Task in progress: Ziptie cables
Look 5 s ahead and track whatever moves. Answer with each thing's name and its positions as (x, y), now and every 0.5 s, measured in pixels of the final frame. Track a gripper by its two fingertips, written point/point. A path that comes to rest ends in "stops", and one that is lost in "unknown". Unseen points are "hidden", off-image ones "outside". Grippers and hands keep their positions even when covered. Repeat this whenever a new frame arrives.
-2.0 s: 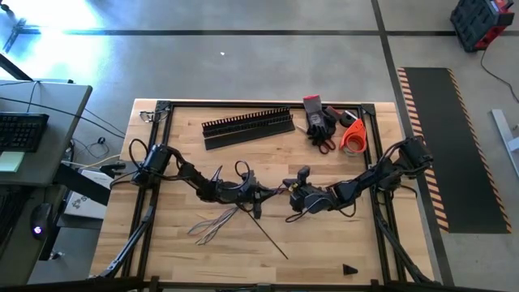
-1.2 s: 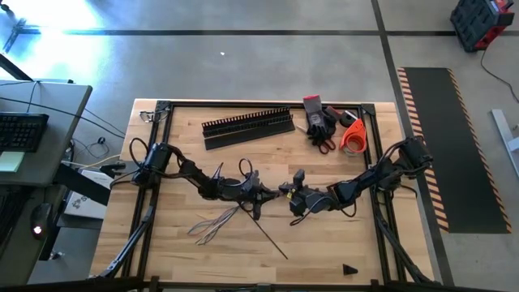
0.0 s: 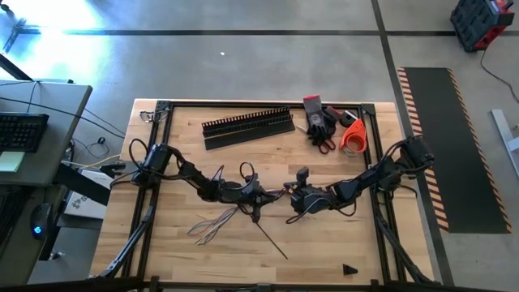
robot's left gripper: (278, 198)/(278, 198) (279, 195)/(279, 195) (277, 210)/(277, 210) (269, 199)/(268, 200) (281, 189)/(274, 196) (285, 197)/(276, 201) (286, 198)/(276, 200) (286, 195)/(282, 196) (278, 195)/(278, 195) (279, 202)/(279, 202) (282, 198)/(282, 198)
robot's right gripper: (284, 185)/(284, 185) (280, 193)/(280, 193) (281, 187)/(281, 184) (288, 192)/(286, 179) (305, 196)/(308, 182) (305, 193)/(309, 179) (305, 192)/(308, 178) (305, 197)/(308, 183) (300, 201)/(302, 189) (301, 185)/(301, 185) (303, 182)/(303, 175)

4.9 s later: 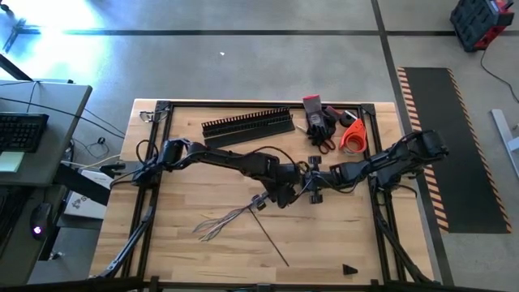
black zip tie: (268, 236) (268, 237) (268, 237) (268, 236) (268, 235) (268, 236) (268, 237) (269, 232) (269, 225) stops
robot's left gripper: (282, 199)/(282, 199) (291, 194)/(291, 194) (295, 193)/(295, 193) (294, 194)/(294, 194) (294, 194)/(294, 194) (292, 195)/(291, 196) (293, 196)/(292, 198) (293, 190)/(293, 190) (285, 183)/(285, 185) (286, 179)/(285, 188) (293, 178)/(293, 185)
robot's right gripper: (302, 180)/(302, 176) (305, 195)/(307, 186) (301, 196)/(303, 189) (298, 200)/(300, 193) (296, 197)/(297, 194) (297, 198)/(297, 198) (299, 197)/(299, 197) (299, 196)/(299, 196) (299, 189)/(299, 189) (294, 184)/(294, 184) (294, 182)/(294, 182)

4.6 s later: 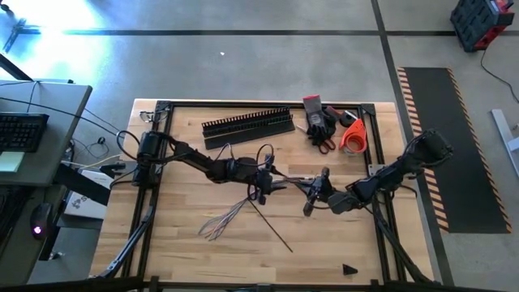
multicolored cable bundle: (247, 200) (247, 200) (247, 200) (247, 200) (247, 200) (255, 203) (257, 204) stops
black zip tie: (269, 225) (269, 225) (269, 225) (269, 225) (269, 225) (279, 231) (281, 232) (281, 232) (281, 232) (280, 233) (279, 237)
black zip tie: (288, 182) (288, 182) (288, 183) (288, 184) (287, 185) (285, 190) (285, 193) (289, 194) (291, 195) (295, 196) (304, 196)
robot's left gripper: (288, 178)/(286, 187) (294, 179)/(294, 184) (293, 187)/(293, 188) (291, 190)/(291, 190) (290, 191)/(290, 191) (284, 195)/(284, 195) (287, 197)/(287, 197) (292, 196)/(292, 196) (291, 196)/(291, 196) (291, 196)/(291, 196) (290, 190)/(290, 190)
robot's right gripper: (294, 183)/(294, 183) (294, 182)/(294, 182) (294, 186)/(294, 185) (310, 183)/(313, 172) (305, 187)/(305, 182) (316, 179)/(316, 178) (315, 178)/(315, 171) (303, 195)/(305, 184) (289, 200)/(292, 193) (290, 197)/(290, 197) (311, 200)/(311, 200)

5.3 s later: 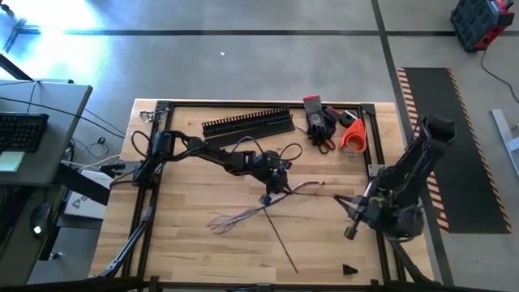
black zip tie: (313, 195) (309, 205) (307, 213) (307, 213) (307, 213) (307, 213) (307, 213) (307, 213) (294, 219) (295, 220) (296, 213)
black slotted cable duct: (247, 122) (247, 122) (247, 122) (247, 122) (245, 120) (245, 130) (251, 156) (258, 171) stops
robot's left gripper: (289, 193)/(289, 193) (286, 192)/(285, 193) (279, 174)/(278, 183) (251, 122)/(254, 129) (247, 128)/(248, 132) (246, 127)/(246, 127) (256, 165)/(256, 165) (258, 172)/(259, 175) (250, 189)/(250, 197) (245, 206)/(247, 214) (253, 210)/(257, 218)
robot's right gripper: (335, 197)/(335, 197) (333, 195)/(333, 195) (310, 195)/(313, 187) (299, 185)/(302, 174) (295, 183)/(297, 172) (297, 185)/(299, 175) (305, 187)/(306, 176) (312, 186)/(312, 182) (303, 186)/(303, 186) stops

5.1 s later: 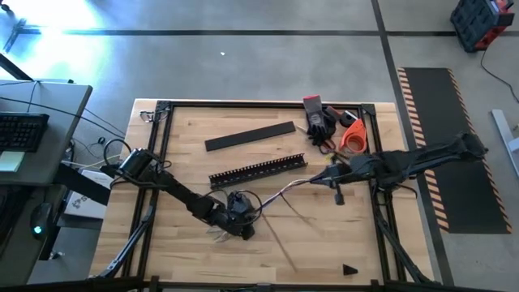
multicolored cable bundle: (264, 204) (268, 200) (247, 180) (251, 170) (251, 173) stops
black zip tie: (278, 241) (285, 232) (242, 217) (249, 206) (250, 184) (263, 194) stops
black zip tie: (296, 211) (309, 205) (282, 204) (282, 195) (290, 194) stops
flat black duct cover: (250, 136) (250, 136) (250, 136) (250, 136) (250, 136) (250, 136) (250, 136) (253, 133) (255, 131) (257, 145) (247, 153)
robot's left gripper: (253, 210)/(256, 217) (250, 212)/(250, 212) (212, 188)/(212, 188) (210, 181)/(210, 181) (207, 186)/(209, 191) (218, 178)/(221, 182) (221, 161)/(224, 165) (221, 162)/(223, 166) (222, 164)/(224, 169) stops
robot's right gripper: (309, 182)/(309, 182) (320, 176)/(320, 176) (303, 171)/(303, 171) (301, 156)/(301, 156) (305, 156)/(305, 156) (312, 159)/(312, 152) (270, 140)/(269, 125) (265, 138)/(262, 126) (274, 135)/(274, 130) (273, 147)/(273, 147) (267, 149)/(267, 149)

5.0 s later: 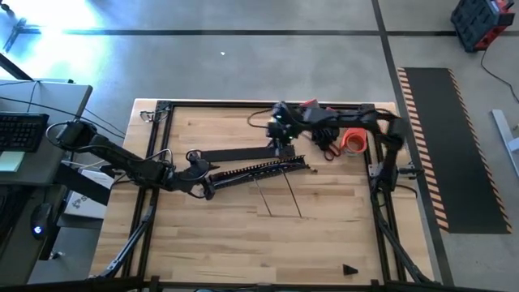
black zip tie: (263, 195) (260, 201) (257, 207) (256, 208) (256, 208) (256, 208) (256, 208) (252, 191) (248, 172) (246, 172) (245, 202)
black zip tie: (292, 192) (290, 201) (288, 209) (287, 211) (287, 211) (287, 211) (287, 211) (283, 194) (278, 176) (277, 180) (277, 213)
black slotted cable duct: (259, 172) (260, 177) stops
flat black duct cover: (247, 153) (248, 153) (248, 153) (248, 153) (249, 155) (260, 158) stops
robot's left gripper: (222, 168)/(224, 172) (222, 162)/(225, 167) (228, 168)/(230, 172) (228, 168)/(230, 172) (228, 168)/(230, 172) (228, 168)/(230, 173) (229, 169)/(231, 173) (229, 169)/(231, 173) (230, 168)/(232, 173) (235, 177)/(235, 182) (226, 166)/(228, 170)
robot's right gripper: (267, 149)/(267, 149) (274, 157)/(274, 153) (268, 166)/(267, 158) (269, 160)/(269, 146) (277, 167)/(277, 157) (287, 166)/(286, 155) (281, 164)/(280, 153) (263, 170)/(261, 154) (254, 167)/(253, 152) stops

